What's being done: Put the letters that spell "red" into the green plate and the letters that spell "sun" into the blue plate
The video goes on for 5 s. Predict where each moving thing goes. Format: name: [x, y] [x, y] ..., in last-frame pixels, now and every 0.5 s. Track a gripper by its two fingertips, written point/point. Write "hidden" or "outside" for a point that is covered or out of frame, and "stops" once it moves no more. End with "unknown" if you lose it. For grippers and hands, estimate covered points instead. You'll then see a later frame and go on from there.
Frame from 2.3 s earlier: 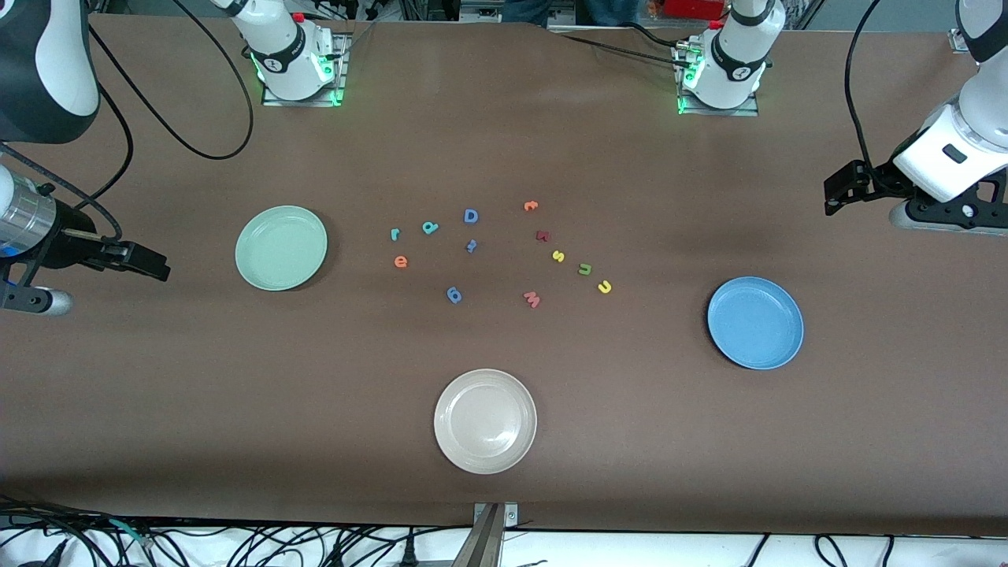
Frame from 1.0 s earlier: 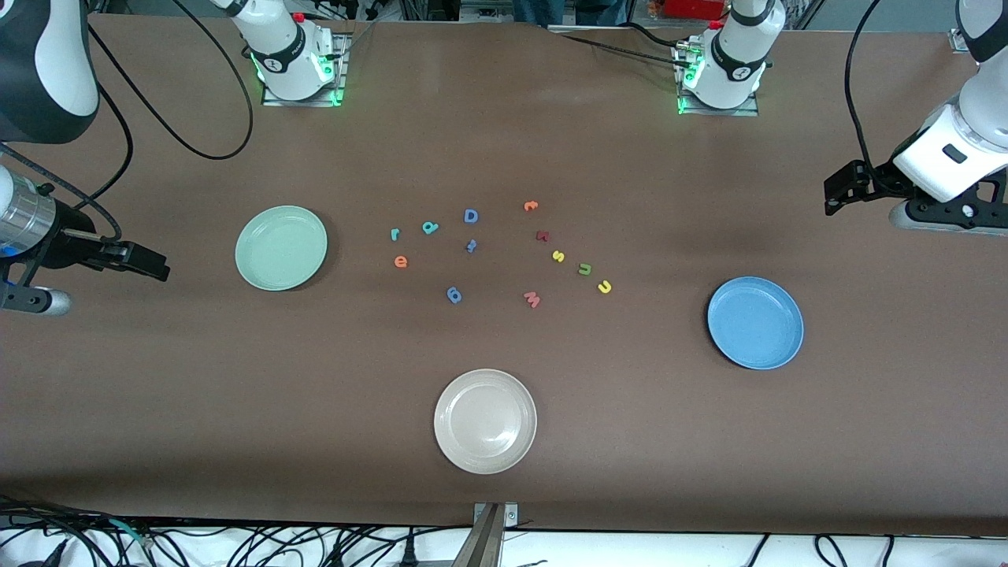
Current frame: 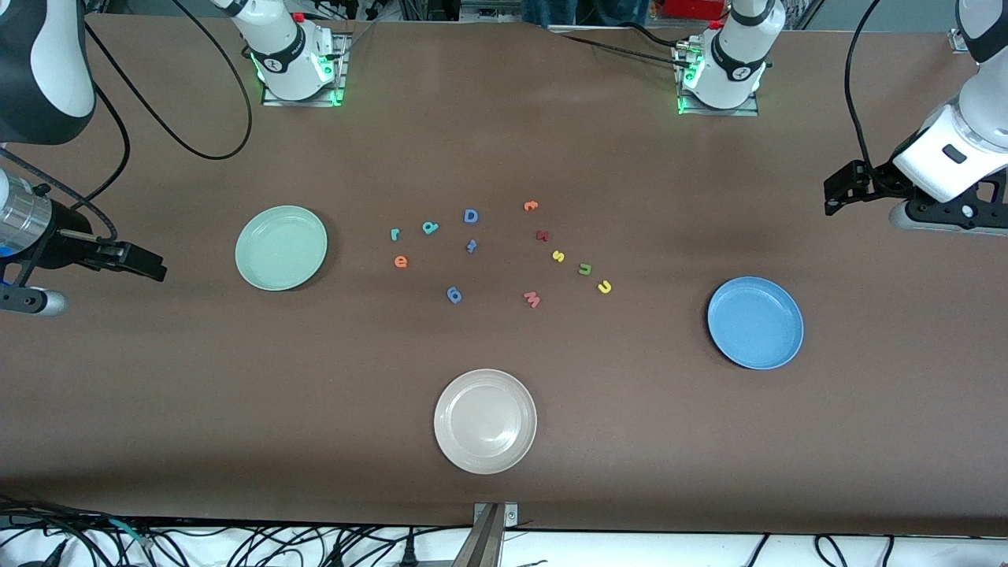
robot's left gripper: [829, 209]/[893, 214] [829, 209]/[893, 214] [829, 209]/[893, 214] [826, 212]/[890, 217] [818, 227]/[881, 233] [738, 271]/[784, 275] [667, 298]/[711, 293] [600, 312]/[640, 296] [584, 306]/[621, 292] [582, 295]/[618, 281] [585, 290]/[618, 278]
robot's right gripper: [105, 266]/[162, 275] [105, 266]/[162, 275] [109, 266]/[166, 275] [133, 256]/[188, 266] [158, 252]/[212, 264] [229, 243]/[278, 262] [313, 246]/[355, 265] [355, 229]/[393, 243] [361, 228]/[400, 237] [367, 233]/[401, 241] [371, 235]/[399, 241]

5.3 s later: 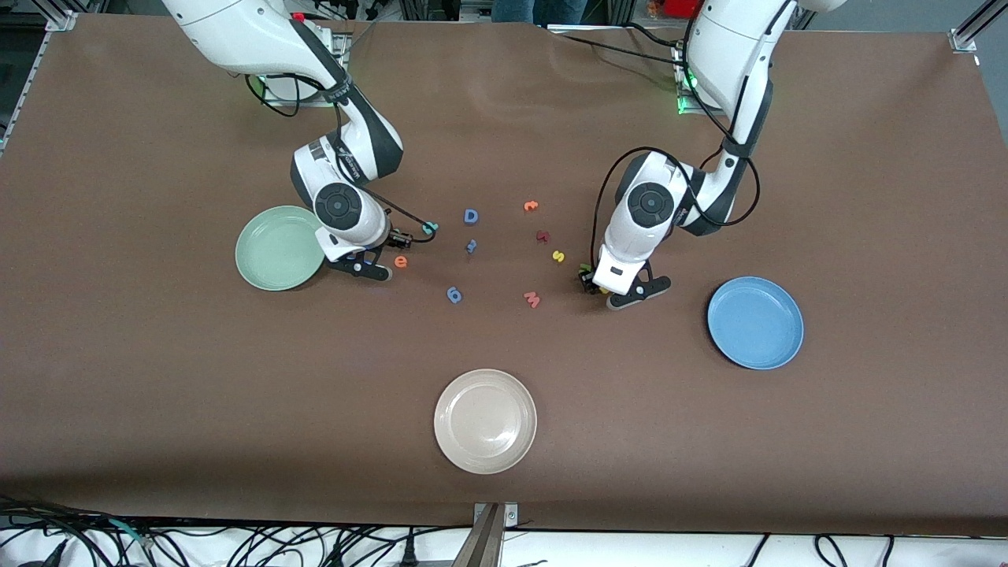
yellow letter u: [605, 287] [605, 287] hidden hidden hidden [753, 328] stops
robot's left gripper: [589, 290]/[613, 281] [596, 289]/[606, 285] [615, 298]/[625, 294] [696, 319]/[709, 316] [744, 325]/[761, 323] [685, 327]/[728, 317] [596, 296]/[637, 288] [564, 277]/[604, 272] [570, 271]/[609, 268] [571, 271]/[607, 269] [573, 268]/[592, 267]
robot's right gripper: [374, 237]/[401, 244] [378, 234]/[405, 242] [384, 233]/[405, 240] [392, 236]/[397, 237] [386, 233]/[390, 235] [323, 228]/[328, 229] [234, 233]/[239, 233] [247, 235]/[252, 236] [259, 235]/[264, 236] [254, 234]/[270, 236] [231, 231]/[266, 238]

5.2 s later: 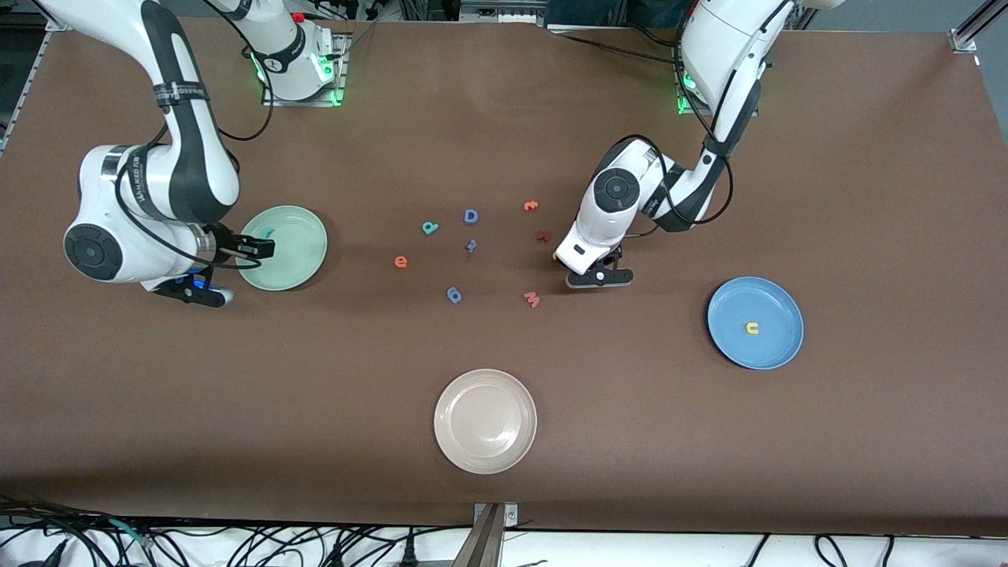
orange letter e: [400, 261] [400, 261] [400, 261] [400, 261] [400, 261] hidden hidden hidden hidden hidden [301, 230]
robot's left gripper: [574, 267]/[588, 267] [575, 267]/[586, 266] [575, 267]/[586, 267] [584, 276]/[596, 275] [665, 312]/[678, 311] [734, 322]/[747, 323] [719, 325]/[755, 326] [616, 303]/[657, 297] [569, 289]/[604, 269] [544, 282]/[574, 258] [540, 275]/[569, 252]
robot's right gripper: [233, 236]/[270, 244] [277, 235]/[319, 250] [339, 241]/[375, 263] [379, 253]/[410, 278] [383, 254]/[410, 278] [386, 253]/[411, 275] [386, 250]/[409, 271] [389, 249]/[411, 270] [394, 255]/[409, 269] [394, 256]/[403, 265] [334, 238]/[346, 247]

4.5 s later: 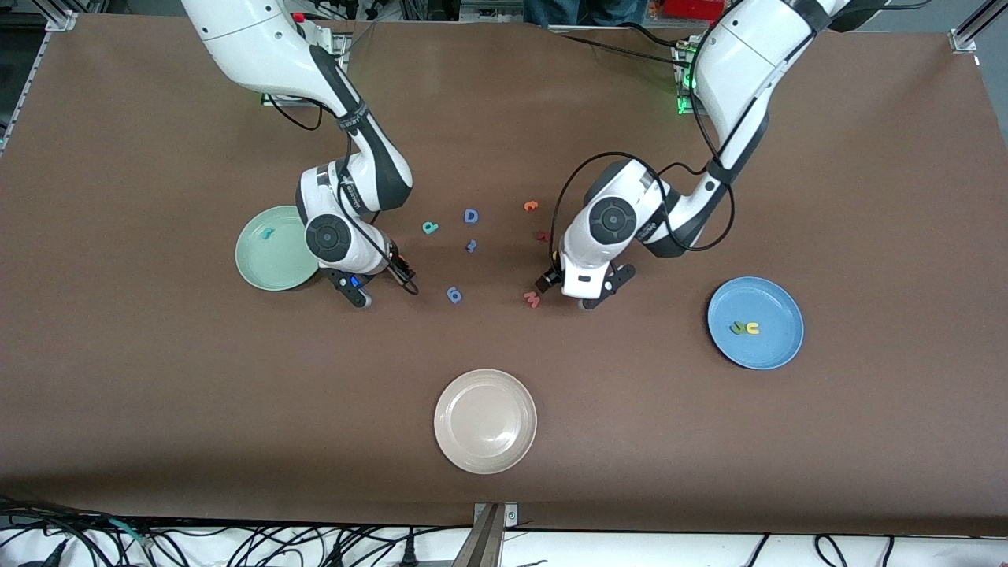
orange letter e: hidden [301, 230] [282, 227] [270, 224] [280, 225] [283, 229] [285, 232] [284, 232] [283, 233] hidden hidden
robot's left gripper: [546, 283]/[576, 260] [540, 276]/[569, 253] [541, 270]/[569, 247] [542, 268]/[570, 246] [541, 265]/[566, 246] [545, 262]/[561, 249] [550, 260]/[559, 253] [552, 258]/[558, 253] [561, 268]/[567, 262] [603, 300]/[610, 295] [684, 327]/[693, 323]
robot's right gripper: [395, 256]/[404, 266] [341, 240]/[352, 250] [257, 223]/[270, 231] [271, 219]/[282, 226] [283, 226]/[294, 233] [288, 229]/[299, 235] [280, 230]/[291, 236] [277, 230]/[288, 236] [278, 231]/[291, 237] [268, 223]/[300, 241] [294, 214]/[326, 240]

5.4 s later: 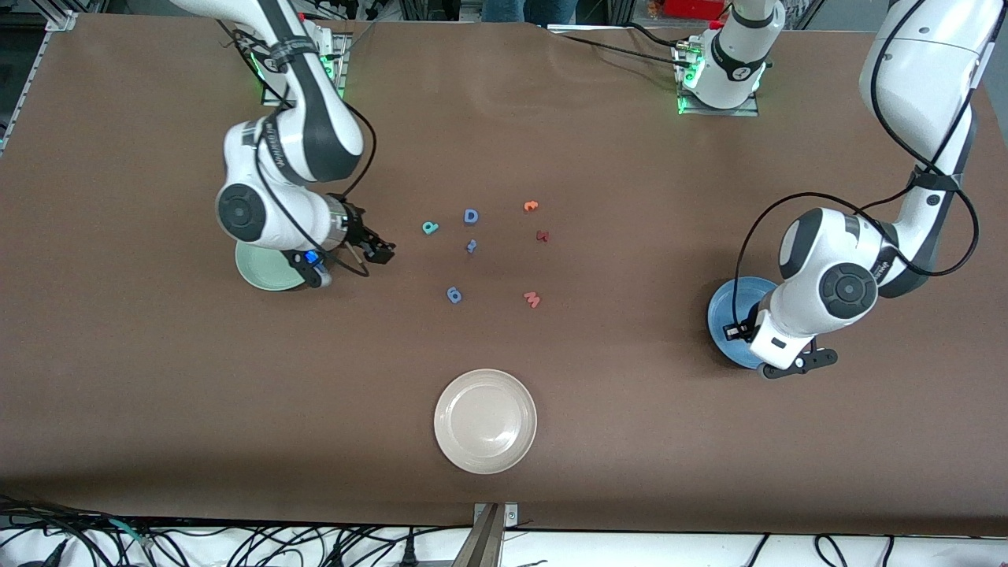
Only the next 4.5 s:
robot's left gripper: [736, 333]/[746, 331] [742, 336]/[768, 331] [767, 330]/[812, 324] [801, 300]/[850, 300] [829, 226]/[885, 225] [832, 217]/[891, 216] [835, 214]/[894, 213] [831, 216]/[890, 215] stops
robot's right gripper: [363, 215]/[391, 246] [415, 227]/[437, 259] [409, 219]/[428, 250] [422, 206]/[441, 237] [419, 206]/[437, 235] [422, 208]/[437, 234] [425, 212]/[438, 233] [430, 219]/[436, 228] [421, 217]/[427, 226] [345, 207]/[353, 216]

